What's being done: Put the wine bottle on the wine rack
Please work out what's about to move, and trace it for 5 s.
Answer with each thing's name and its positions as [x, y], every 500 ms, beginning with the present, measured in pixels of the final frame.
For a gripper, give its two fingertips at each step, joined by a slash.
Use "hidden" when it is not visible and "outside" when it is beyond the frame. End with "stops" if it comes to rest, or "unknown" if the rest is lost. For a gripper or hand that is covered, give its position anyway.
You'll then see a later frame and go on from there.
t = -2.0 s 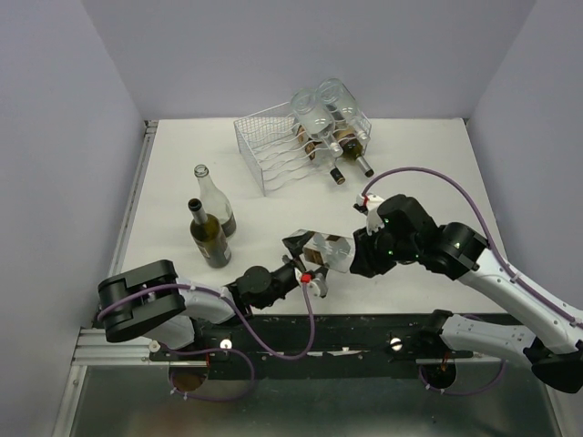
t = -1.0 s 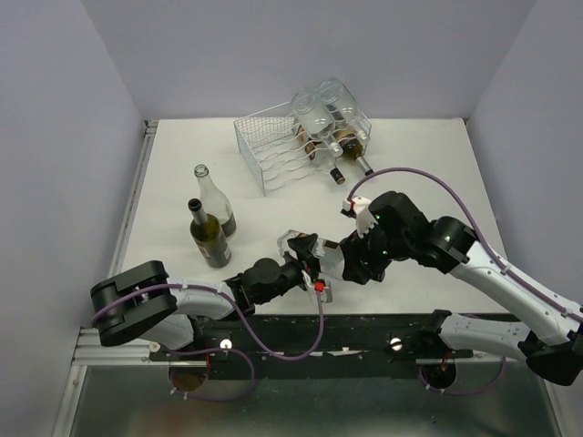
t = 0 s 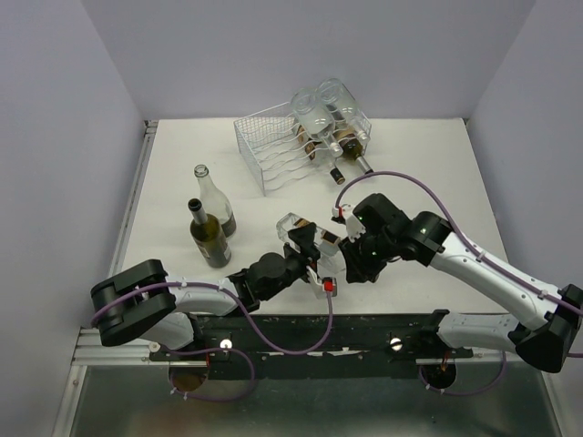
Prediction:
square clear bottle with dark label: [319, 243] [319, 237] [326, 228] [319, 217] [305, 206] [298, 190] [293, 175] [288, 159] [286, 153] stops
robot's left gripper: [316, 224]/[317, 243] [314, 222]/[318, 245] [309, 220]/[321, 247] [264, 197]/[296, 224] [208, 203]/[245, 219] [204, 206]/[241, 221] [207, 206]/[244, 221] [212, 208]/[249, 223] stops
robot's right gripper: [348, 279]/[355, 273] [349, 277]/[356, 271] [353, 264]/[362, 259] [340, 255]/[349, 251] [322, 244]/[331, 240] [314, 229]/[323, 226] [309, 209]/[318, 207] [299, 189]/[307, 187] [290, 182]/[298, 181] [283, 180]/[298, 180] [280, 160]/[300, 157]

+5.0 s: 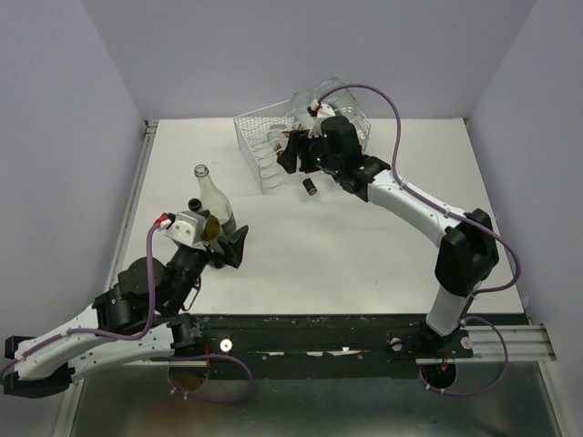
dark green wine bottle: [209, 237] [209, 237] [209, 237] [207, 240] [226, 239] [270, 230] [294, 232] [312, 237] [316, 240] [318, 238] [320, 234]
robot's left gripper: [210, 211]/[247, 226] [176, 208]/[212, 217] [153, 214]/[186, 216] [152, 216]/[185, 217] [155, 218]/[188, 220] [200, 222]/[235, 231] [275, 240]/[301, 263] [300, 239]/[322, 266] [306, 237]/[325, 266] [314, 242]/[328, 269] [302, 216]/[317, 243]
robot's right gripper: [277, 162]/[297, 157] [227, 216]/[243, 192] [194, 226]/[207, 202] [190, 226]/[202, 207] [202, 221]/[207, 214] [259, 204]/[266, 197] [301, 207]/[309, 200] [309, 215]/[315, 207] [318, 216]/[324, 208] [323, 225]/[329, 216] [344, 232]/[368, 209]

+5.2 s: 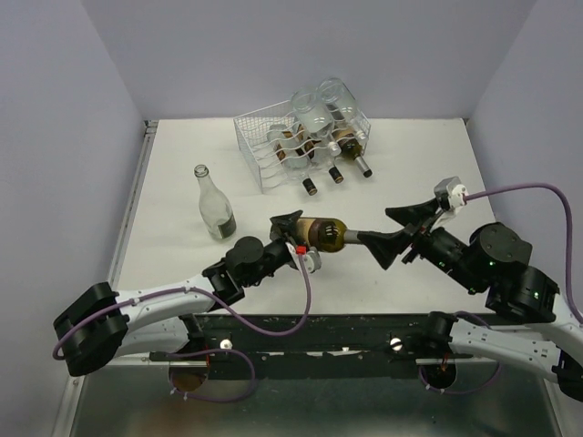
dark green wine bottle: [322, 235] [328, 235] [332, 239] [332, 244] [330, 246] [338, 232] [346, 217] [330, 217] [304, 216] [287, 209] [281, 202]
robot's left gripper: [304, 212]/[316, 239] [318, 207]/[319, 229] [328, 209]/[327, 228] [330, 213]/[328, 232] [328, 214]/[325, 232] [326, 212]/[323, 231] [318, 207]/[328, 231] [264, 185]/[298, 218] [230, 179]/[269, 202] [212, 186]/[251, 202] [212, 187]/[251, 204]
robot's right gripper: [358, 231]/[384, 209] [357, 254]/[387, 240] [356, 275]/[385, 260] [347, 288]/[373, 274] [353, 291]/[363, 285] [351, 289]/[361, 284] [364, 267]/[374, 264] [350, 265]/[361, 261] [314, 261]/[323, 257] [304, 248]/[313, 244] [297, 240]/[306, 236]

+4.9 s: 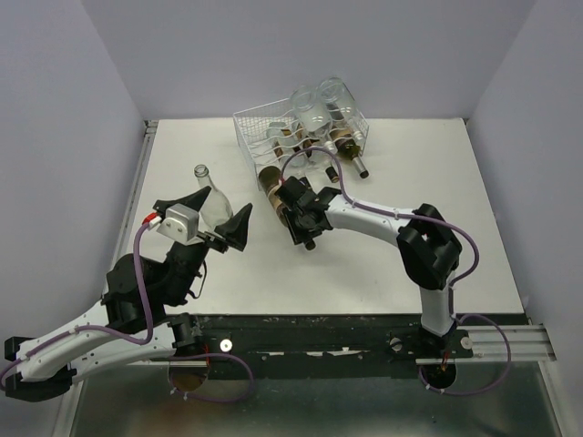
dark green wine bottle: [281, 203] [276, 193] [269, 179] [265, 170] [261, 165] stops
round clear glass bottle: [215, 206] [215, 206] [215, 206] [215, 206] [215, 206] [215, 206] [215, 206] [215, 206] [215, 206] [223, 210] [267, 216]
robot's left gripper: [212, 187]/[251, 203] [215, 189]/[254, 205] [220, 196]/[257, 211] [226, 199]/[262, 213] [226, 200]/[262, 214] [226, 200]/[262, 214] [221, 199]/[259, 212] [196, 191]/[236, 200] [173, 193]/[212, 197] [176, 194]/[216, 199] [199, 203]/[238, 211]
robot's right gripper: [297, 241]/[306, 238] [290, 231]/[299, 228] [277, 215]/[286, 212] [270, 207]/[278, 204] [260, 197]/[273, 193] [255, 199]/[279, 192] [256, 179]/[281, 169] [227, 196]/[243, 173] [192, 196]/[209, 174] [200, 183]/[207, 176] [244, 191]/[252, 183]

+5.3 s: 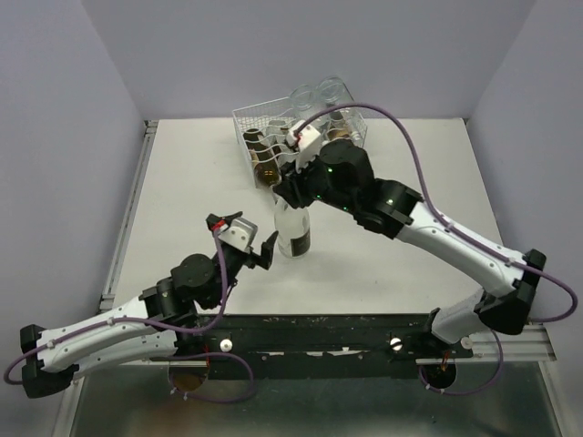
round clear glass bottle: [291, 218] [316, 232] [320, 244] [325, 254] [330, 260] [327, 255] [318, 240] [315, 233] [322, 235] [328, 237] [328, 237]
robot's left gripper: [244, 213]/[277, 231] [294, 225]/[315, 253] [316, 234]/[329, 265] [328, 240]/[336, 274] [337, 245]/[340, 280] [335, 242]/[338, 277] [321, 217]/[335, 250] [304, 215]/[318, 244] [319, 218]/[323, 244] [332, 218]/[332, 241] [331, 217]/[331, 239]
robot's right gripper: [274, 187]/[283, 179] [304, 201]/[312, 192] [312, 219]/[318, 208] [313, 232]/[317, 218] [313, 242]/[314, 227] [322, 242]/[323, 226] [326, 244]/[336, 210] [338, 227]/[357, 200] [341, 239]/[370, 223] [350, 257]/[374, 245] [345, 273]/[365, 263]

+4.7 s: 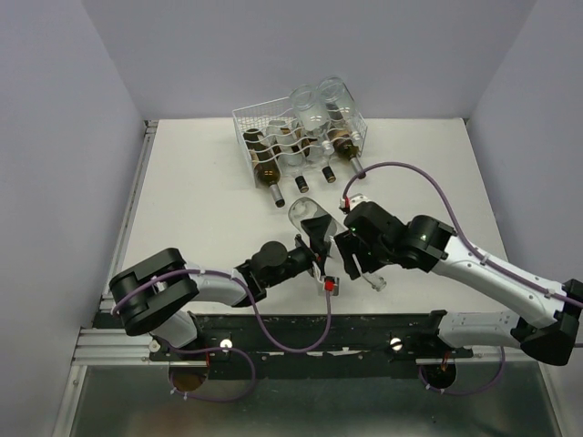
round clear glass bottle: [328, 236] [327, 238] [326, 239] [327, 236] [335, 224] [348, 209] [310, 145] [284, 139] [286, 136] [286, 131] [286, 130]
robot's left gripper: [332, 218]/[332, 240] [331, 217]/[330, 239] [330, 219]/[328, 240] [330, 216]/[327, 238] [326, 218]/[323, 239] [305, 209]/[313, 236] [266, 195]/[298, 219] [191, 212]/[226, 219] [184, 217]/[217, 221] [185, 217]/[219, 221] [192, 219]/[227, 223]
robot's right gripper: [347, 268]/[370, 256] [345, 278]/[362, 271] [345, 281]/[358, 275] [344, 277]/[358, 271] [361, 267]/[375, 261] [363, 251]/[377, 245] [330, 198]/[344, 193] [297, 176]/[310, 172] [293, 173]/[305, 170] [287, 165]/[299, 162] [281, 145]/[310, 140]

